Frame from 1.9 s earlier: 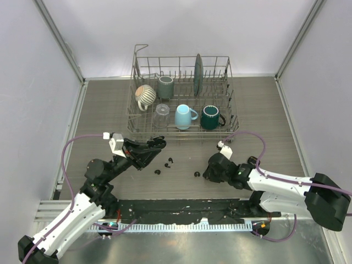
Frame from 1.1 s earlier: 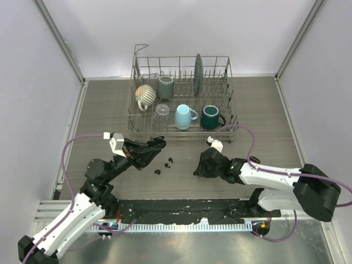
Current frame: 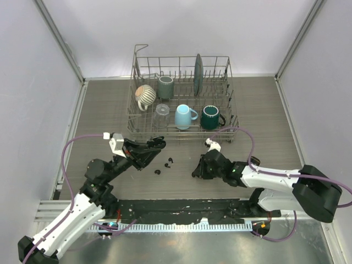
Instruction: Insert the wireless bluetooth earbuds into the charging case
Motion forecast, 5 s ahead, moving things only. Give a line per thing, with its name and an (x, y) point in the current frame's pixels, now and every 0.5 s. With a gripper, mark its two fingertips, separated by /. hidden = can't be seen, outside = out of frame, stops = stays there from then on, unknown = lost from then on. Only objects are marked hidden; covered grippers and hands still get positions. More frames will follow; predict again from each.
black oval charging case: (157, 142) (158, 141) (161, 138) (162, 137) (163, 138) (163, 138) (164, 139) (163, 137) (161, 136) (160, 133) (160, 133)
black earbud: (194, 174) (191, 161) (180, 136) (171, 133) (168, 135) (167, 136) (167, 137) (166, 137) (166, 136) hidden hidden
robot's left gripper: (157, 145)/(160, 148) (159, 143)/(161, 146) (163, 140)/(165, 143) (163, 139)/(165, 143) (164, 139)/(166, 143) (164, 139)/(166, 143) (164, 139)/(166, 143) (163, 138)/(165, 142) (162, 137)/(164, 142) (160, 133)/(163, 138) (162, 134)/(164, 139)
robot's right gripper: (195, 173)/(197, 173) (193, 159)/(194, 159) (181, 130)/(183, 129) (172, 131)/(173, 130) (169, 134)/(170, 133) (169, 136)/(170, 134) (170, 137)/(172, 135) (169, 138)/(174, 134) (173, 129)/(182, 124) (164, 134)/(174, 135) (162, 133)/(169, 135)

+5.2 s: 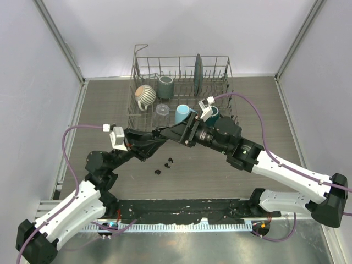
black oval charging case: (160, 133) (160, 132) (160, 132) (158, 134) (157, 136) (157, 138) (157, 140) (153, 140) (146, 139) (143, 138) (143, 138)
robot's left gripper: (162, 133)/(164, 139) (163, 133)/(165, 138) (163, 133)/(165, 138) (158, 135)/(161, 139) (159, 138)/(162, 142) (162, 140)/(164, 145) (159, 140)/(161, 146) (154, 141)/(157, 146) (144, 139)/(148, 144) stops
robot's right gripper: (161, 132)/(167, 135) (160, 134)/(163, 135) (160, 133)/(164, 134) (167, 131)/(177, 130) (163, 136)/(174, 135) (162, 135)/(172, 134) (160, 134)/(170, 134) (177, 125)/(186, 125) (171, 161)/(179, 161) (163, 171)/(169, 170) (157, 172)/(162, 171)

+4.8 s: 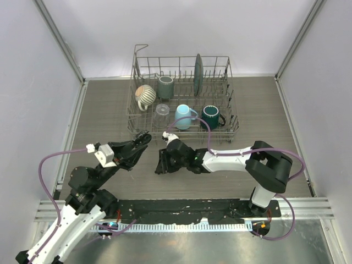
black oval charging case: (143, 138) (142, 138) (142, 139) (142, 139) (142, 139) (142, 139) (142, 139) (143, 138) (145, 138) (150, 139) (158, 142)
black earbud: (157, 172) (157, 172) (157, 172) (157, 172) (157, 172) (156, 172) (156, 173) (158, 168) (163, 160) (164, 155) (160, 151)
robot's left gripper: (143, 139)/(147, 144) (143, 139)/(146, 144) (142, 139)/(146, 144) (142, 140)/(146, 144) (142, 140)/(146, 144) (142, 140)/(146, 144) (142, 140)/(146, 144) (142, 140)/(146, 144) (143, 140)/(147, 144) (153, 139)/(156, 144) (161, 143)/(163, 149)
robot's right gripper: (157, 170)/(163, 168) (157, 171)/(162, 170) (157, 171)/(161, 169) (157, 170)/(161, 169) (157, 171)/(160, 170) (155, 172)/(159, 170) (155, 172)/(157, 171) (160, 175)/(162, 174) (162, 169)/(164, 168) (170, 148)/(172, 146) (160, 150)/(161, 147)

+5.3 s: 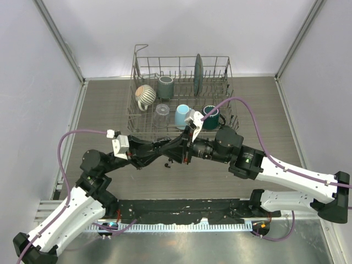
robot's right gripper: (160, 150)/(161, 147) (160, 147)/(161, 144) (158, 145)/(160, 142) (159, 143)/(161, 140) (157, 143)/(159, 140) (156, 147)/(161, 139) (159, 142)/(164, 132) (168, 129)/(174, 124) (165, 129)/(172, 125) (161, 138)/(166, 134) (163, 139)/(169, 134)

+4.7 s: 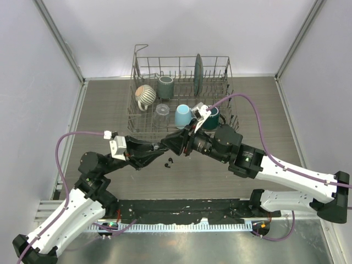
black oval charging case: (159, 146) (158, 145) (151, 155) (149, 165) stops
robot's left gripper: (162, 144)/(163, 150) (159, 144)/(161, 149) (151, 157)/(153, 158) (148, 166)/(151, 165) (146, 167)/(149, 166) (148, 165)/(151, 163) (148, 166)/(156, 161) (138, 171)/(152, 163) (130, 152)/(145, 145) (124, 146)/(141, 140) (126, 145)/(143, 141)
robot's right gripper: (162, 141)/(166, 137) (176, 137)/(184, 134) (199, 132)/(208, 132) (203, 133)/(212, 134) (204, 132)/(213, 133) (204, 132)/(213, 133) (206, 132)/(216, 134) (223, 122)/(239, 129) (256, 130)/(268, 146) (257, 148)/(260, 166) (257, 150)/(256, 167)

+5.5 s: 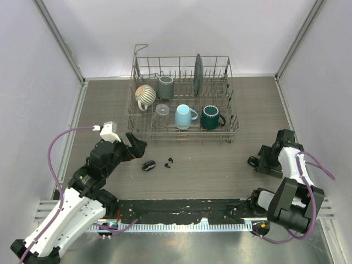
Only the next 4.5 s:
black rounded-square charging case: (254, 162) (253, 162) (253, 162) (255, 159) (258, 138) (246, 121) (225, 113) (204, 105) (195, 111) (186, 114)
robot's left gripper: (129, 145)/(146, 142) (131, 145)/(148, 143) (132, 145)/(148, 143) (135, 143)/(151, 142) (138, 142)/(154, 141) (139, 136)/(154, 136) (134, 132)/(149, 127) (134, 124)/(149, 123) (145, 122)/(159, 125) (155, 116)/(168, 123)
robot's right gripper: (259, 156)/(256, 170) (256, 159)/(253, 170) (257, 160)/(254, 169) (257, 159)/(254, 168) (261, 142)/(260, 152) (254, 97)/(255, 106) (224, 93)/(226, 100) (205, 98)/(207, 105) (197, 104)/(198, 111) (187, 109)/(186, 117)

